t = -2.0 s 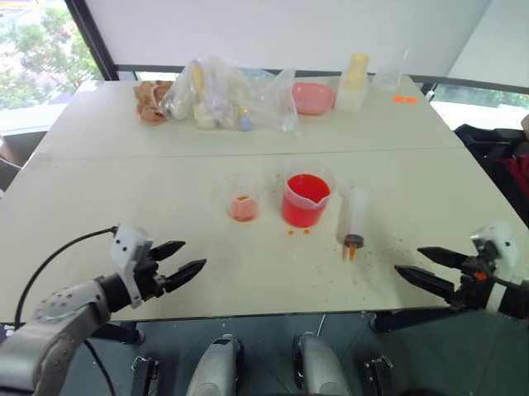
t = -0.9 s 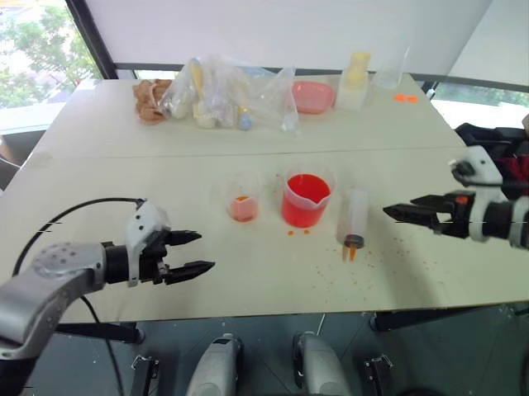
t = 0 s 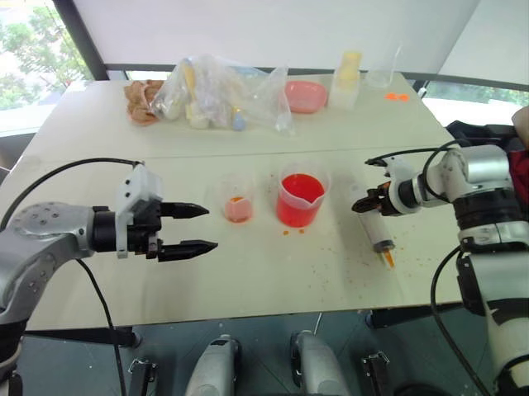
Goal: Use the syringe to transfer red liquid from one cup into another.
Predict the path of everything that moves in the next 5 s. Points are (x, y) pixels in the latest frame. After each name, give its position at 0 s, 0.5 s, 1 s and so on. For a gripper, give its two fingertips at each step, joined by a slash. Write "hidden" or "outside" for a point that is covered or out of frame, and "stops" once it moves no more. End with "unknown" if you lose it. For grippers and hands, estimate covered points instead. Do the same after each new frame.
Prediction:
clear plastic syringe with orange tip: (371, 220) (362, 125) (331, 131) (306, 138) (305, 139) (309, 139) (307, 144) (302, 140) (296, 137) (312, 81) (227, 97)
left gripper: (209, 212)/(218, 245) (195, 164)/(208, 191) (233, 104)/(246, 137) (275, 51)/(288, 87) (297, 64)/(311, 101) (318, 84)/(318, 94) (317, 91)/(316, 100) (306, 72)/(309, 92) (287, 60)/(295, 85) (193, 130)/(201, 145) (163, 148)/(178, 162)
right gripper: (351, 209)/(367, 193) (345, 116)/(370, 111) (315, 120)/(341, 113) (290, 127)/(317, 118) (289, 130)/(317, 121) (293, 129)/(322, 120) (291, 134)/(319, 127) (286, 137)/(314, 129) (279, 140)/(307, 132) (293, 79)/(327, 74) (208, 94)/(243, 89)

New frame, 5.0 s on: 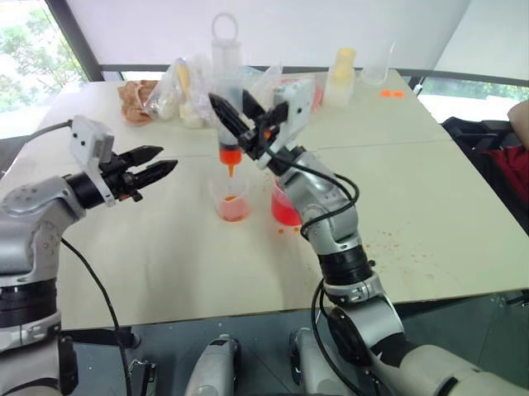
clear plastic syringe with orange tip: (227, 97) (221, 119) (217, 130) (220, 134) (213, 142) (213, 145) (216, 143) (234, 106) (285, 110) (375, 202) (360, 220)
left gripper: (163, 148)/(178, 162) (168, 67)/(187, 81) (185, 53)/(204, 70) (210, 68)/(213, 77) (199, 79)/(203, 87) (200, 85)/(203, 94) (201, 88)/(206, 97) (193, 101)/(204, 113) (192, 145)/(201, 157) (229, 195)/(238, 211) (236, 223)/(241, 242)
right gripper: (208, 94)/(243, 89) (203, 118)/(234, 111) (199, 130)/(228, 121) (204, 134)/(231, 125) (196, 142)/(223, 132) (195, 141)/(223, 131) (195, 136)/(224, 126) (216, 91)/(247, 88) (267, 87)/(299, 90) (359, 188)/(381, 186) (345, 209)/(369, 200)

